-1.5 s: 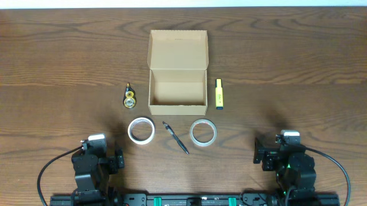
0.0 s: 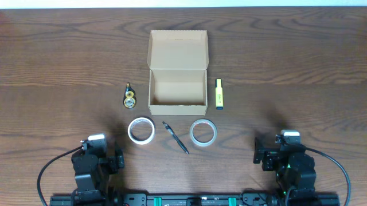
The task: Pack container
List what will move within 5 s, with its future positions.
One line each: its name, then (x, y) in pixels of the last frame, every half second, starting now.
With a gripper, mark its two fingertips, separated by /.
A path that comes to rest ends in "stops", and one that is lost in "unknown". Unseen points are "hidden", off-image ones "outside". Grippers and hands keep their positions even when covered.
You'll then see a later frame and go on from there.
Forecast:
yellow highlighter: (219, 94) (219, 94) (219, 94) (219, 94) (219, 94) (219, 94) (222, 94) (223, 94) (229, 80) (194, 64) (194, 78)
robot's right gripper: (257, 139)/(286, 139) (256, 130)/(286, 129) (234, 96)/(262, 94) (217, 87)/(243, 88) (211, 91)/(235, 95) (213, 96)/(233, 99) (220, 97)/(227, 97) (222, 96)/(226, 97) (226, 83)/(230, 83) (191, 68)/(195, 68) (191, 80)/(195, 81)

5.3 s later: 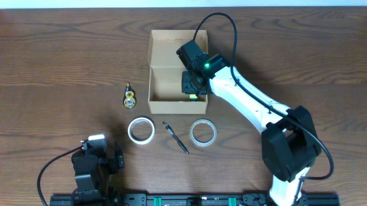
yellow highlighter: (194, 86) (195, 91) (196, 92) (196, 94) stops
robot's right gripper: (192, 87)/(196, 87) (193, 93)/(197, 93) (193, 95)/(197, 95) (193, 98)/(198, 98) (191, 97)/(200, 97) (182, 79)/(191, 79) (210, 88)/(222, 87) (224, 130)/(236, 133) (213, 138)/(230, 147) (208, 133)/(228, 143) (210, 134)/(223, 141)

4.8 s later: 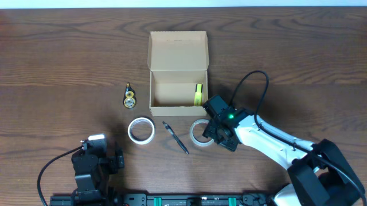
clear tape roll: (203, 132) (203, 131) (203, 130) (203, 131) (200, 137) (201, 120) (195, 88) (183, 72) (179, 87) (184, 94) (185, 94)
robot's right gripper: (209, 134)/(225, 143) (211, 133)/(222, 140) (214, 135)/(217, 137) (216, 143)/(217, 143) (215, 156)/(215, 156) (211, 126)/(211, 126) (208, 78)/(208, 78) (192, 63)/(192, 63) (191, 82)/(191, 82) (196, 88)/(196, 88) (197, 87)/(198, 86)

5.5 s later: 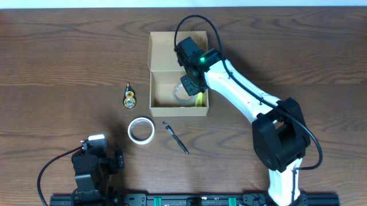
robot's right gripper: (195, 86)/(199, 84) (192, 79)/(194, 78) (195, 73)/(205, 68) (189, 110)/(204, 100) (184, 154)/(210, 137) (175, 163)/(199, 145) (169, 160)/(189, 142) (171, 160)/(187, 145) (178, 148)/(185, 144) (184, 149)/(185, 148) (178, 152)/(178, 151)

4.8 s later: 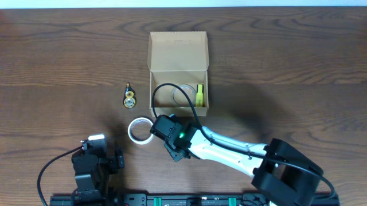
black pen: hidden hidden hidden (187, 74) hidden hidden hidden hidden (182, 98) stops
robot's right gripper: (181, 147)/(181, 146) (173, 153)/(174, 153) (166, 124)/(167, 124) (189, 85)/(190, 85) (189, 89)/(189, 89) (189, 95)/(189, 94) (186, 102)/(191, 97) (180, 96)/(186, 89) (171, 94)/(195, 73) (204, 112)/(235, 93) (228, 133)/(260, 113)

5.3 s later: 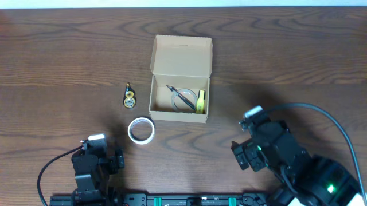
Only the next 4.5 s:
robot's left gripper: (86, 147)/(115, 144) (86, 147)/(115, 144) (86, 147)/(115, 144) (86, 147)/(115, 144) (86, 147)/(115, 144) (86, 147)/(115, 144) (83, 148)/(113, 145) (79, 107)/(111, 106) (89, 91)/(118, 90) (96, 96)/(123, 93)
robot's right gripper: (234, 144)/(264, 127) (249, 143)/(280, 131) (262, 141)/(294, 139) (268, 140)/(300, 142) (260, 142)/(290, 143) stops

